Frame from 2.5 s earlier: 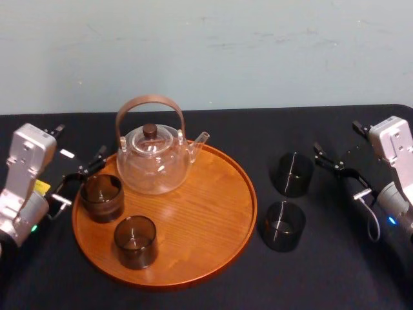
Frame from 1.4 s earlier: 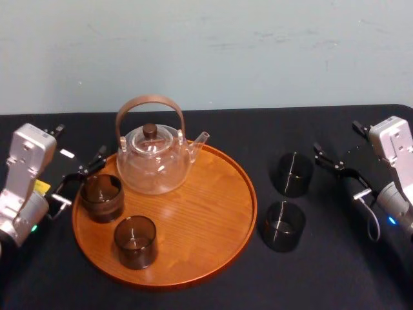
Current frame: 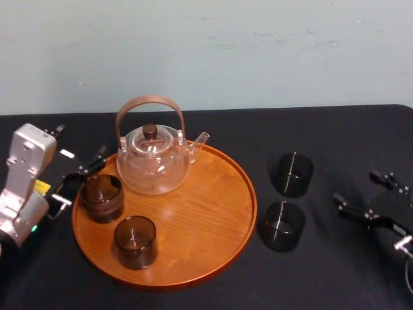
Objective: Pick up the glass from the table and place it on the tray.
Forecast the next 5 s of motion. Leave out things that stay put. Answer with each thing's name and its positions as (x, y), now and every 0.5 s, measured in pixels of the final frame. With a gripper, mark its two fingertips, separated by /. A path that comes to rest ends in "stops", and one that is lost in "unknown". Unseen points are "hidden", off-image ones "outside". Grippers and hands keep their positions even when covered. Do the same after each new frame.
smoky glass cup: (284, 226) (284, 226) (284, 226) (284, 226) (284, 226) (285, 225) (284, 225) (284, 224) (285, 222) (286, 219) (283, 205)
robot's right gripper: (336, 194)/(371, 174) (327, 229)/(357, 204) (311, 238)/(338, 210) (293, 242)/(319, 213) (284, 242)/(309, 214) (276, 236)/(301, 210) (270, 231)/(296, 207) (268, 231)/(293, 206) (269, 229)/(292, 206) (270, 227)/(293, 205) (270, 210)/(292, 186)

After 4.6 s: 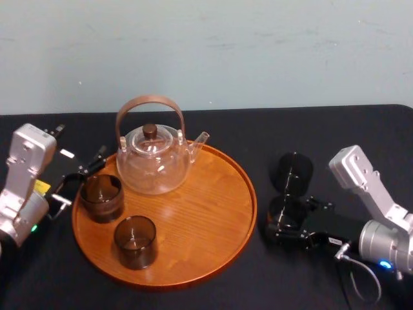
smoky glass cup: (286, 219) (282, 201) (255, 199) (237, 205) (222, 212) (207, 219) (204, 223) (204, 227) stops
robot's right gripper: (271, 225)/(294, 202) (268, 207)/(290, 182) (237, 206)/(257, 178) (214, 217)/(232, 187) (197, 225)/(215, 194) (191, 229)/(208, 199) (189, 236)/(206, 207) (190, 238)/(207, 209) (190, 240)/(209, 208) (190, 240)/(209, 208) (194, 237)/(213, 205)

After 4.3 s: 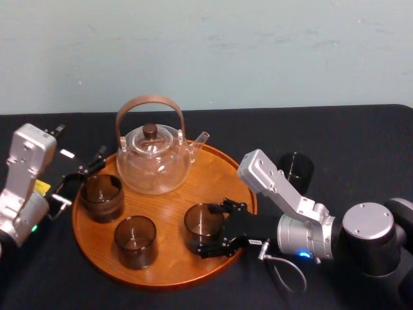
robot's right gripper: (190, 240)/(209, 208) (190, 239)/(209, 207) (206, 238)/(224, 205) (243, 237)/(260, 203) (278, 222)/(300, 196) (297, 198)/(325, 181) (293, 186)/(323, 172) (287, 180)/(317, 168) (280, 177)/(310, 165) (275, 174)/(304, 162) (276, 173)/(302, 162)

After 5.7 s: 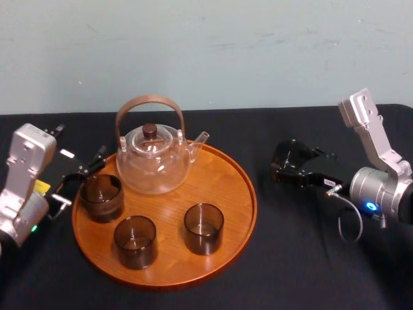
smoky glass cup: (290, 162) (276, 160) (251, 165) (232, 170) (224, 174) (221, 179) stops
robot's right gripper: (274, 164)/(300, 150) (260, 162)/(285, 145) (234, 170)/(256, 151) (214, 175)/(236, 155) (208, 179)/(230, 159) (205, 183)/(226, 165) (206, 185)/(227, 167) (207, 186)/(228, 168) (206, 188)/(229, 168) (208, 186)/(231, 166) (228, 185)/(251, 164)

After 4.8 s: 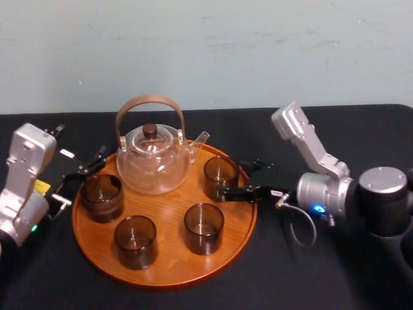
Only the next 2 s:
robot's right gripper: (218, 185)/(241, 165) (243, 184)/(267, 164) (281, 167)/(309, 152) (299, 156)/(331, 145) (306, 159)/(339, 149)

